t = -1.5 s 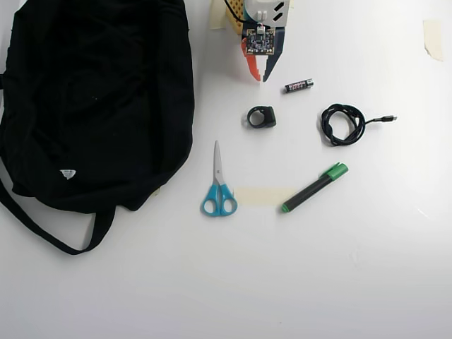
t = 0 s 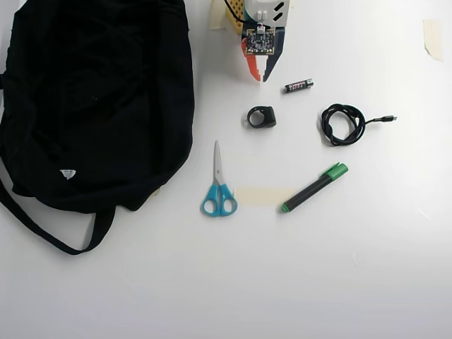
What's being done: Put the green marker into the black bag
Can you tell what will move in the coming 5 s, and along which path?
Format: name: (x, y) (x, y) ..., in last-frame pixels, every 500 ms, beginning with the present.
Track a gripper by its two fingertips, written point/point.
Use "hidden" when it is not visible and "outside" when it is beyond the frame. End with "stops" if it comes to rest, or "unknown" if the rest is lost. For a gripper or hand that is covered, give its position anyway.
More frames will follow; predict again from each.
gripper: (264, 81)/(264, 81) (264, 81)/(264, 81) (264, 82)/(264, 82) (268, 80)/(268, 80) (281, 78)/(281, 78) (292, 92)/(292, 92) (303, 128)/(302, 128) (300, 166)/(299, 166) (291, 191)/(291, 191) (289, 194)/(289, 194) (290, 195)/(290, 195)

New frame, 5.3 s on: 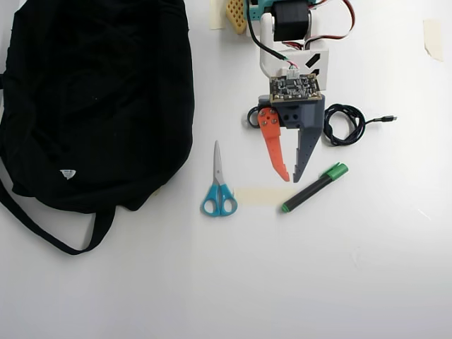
gripper: (294, 185)/(294, 185) (292, 166)/(292, 166) (291, 142)/(291, 142) (287, 133)/(287, 133) (290, 134)/(290, 134) (298, 132)/(298, 132) (312, 126)/(312, 126) (329, 121)/(329, 121) (338, 129)/(338, 129) (350, 159)/(350, 159) (357, 172)/(357, 172)

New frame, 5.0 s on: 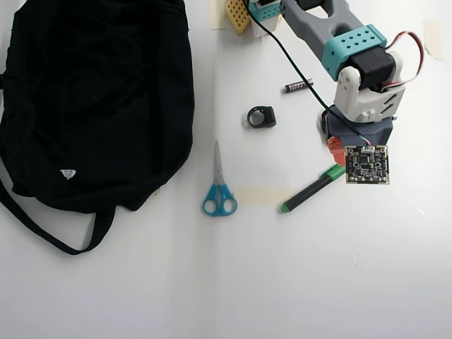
gripper: (357, 172)/(357, 172) (355, 169)/(355, 169) (363, 166)/(363, 166) (355, 170)/(355, 170) (339, 174)/(339, 174) (342, 179)/(342, 179) (347, 180)/(347, 180) (352, 182)/(352, 182) (347, 182)/(347, 182) (334, 183)/(334, 183) (341, 181)/(341, 181)

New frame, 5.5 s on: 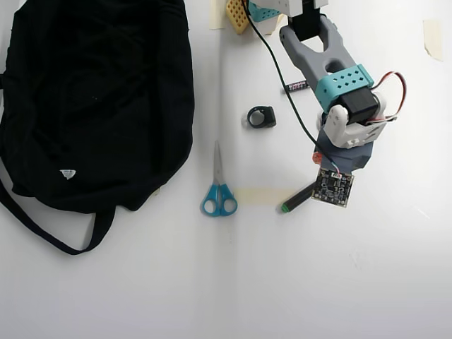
gripper: (341, 180)/(341, 180) (340, 177)/(332, 185) (351, 176)/(341, 187) (355, 173)/(335, 192) (360, 175)/(339, 196) (361, 184)/(341, 205) (354, 183)/(334, 204) (353, 185)/(332, 205) (352, 189)/(331, 209) (348, 189)/(328, 208) (348, 189)/(328, 208)

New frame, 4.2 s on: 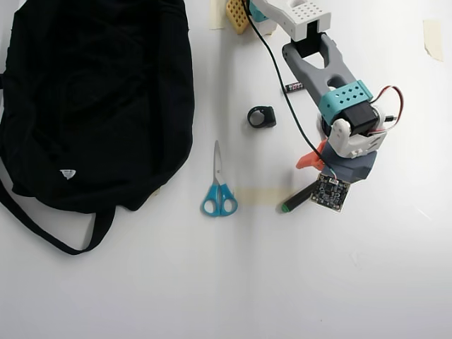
green-capped black marker: (315, 187) (315, 187) (315, 187) (315, 187) (315, 187) (315, 187) (315, 187) (315, 187) (315, 188) (323, 196) (326, 199)
gripper: (348, 189)/(328, 208) (348, 189)/(328, 208) (348, 189)/(328, 208) (346, 189)/(326, 209) (347, 190)/(328, 209) (345, 192)/(330, 206) (347, 191)/(332, 206) (346, 191)/(336, 202) (345, 191)/(335, 201) (343, 187)/(338, 192) (343, 187)/(340, 190)

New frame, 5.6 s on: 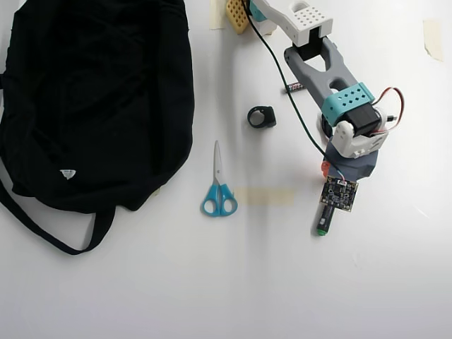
green-capped black marker: (332, 198) (334, 189) (342, 188) (345, 189) (347, 191) (341, 197) (328, 198) (314, 184) (295, 164) (261, 149) (218, 138)
gripper: (347, 185)/(344, 188) (352, 174)/(348, 178) (359, 176)/(355, 179) (363, 174)/(360, 178) (363, 175)/(360, 179) (355, 181)/(351, 184) (341, 184)/(338, 188) (327, 173)/(324, 177) (305, 154)/(301, 157) (276, 138)/(271, 141) (231, 131)/(226, 133)

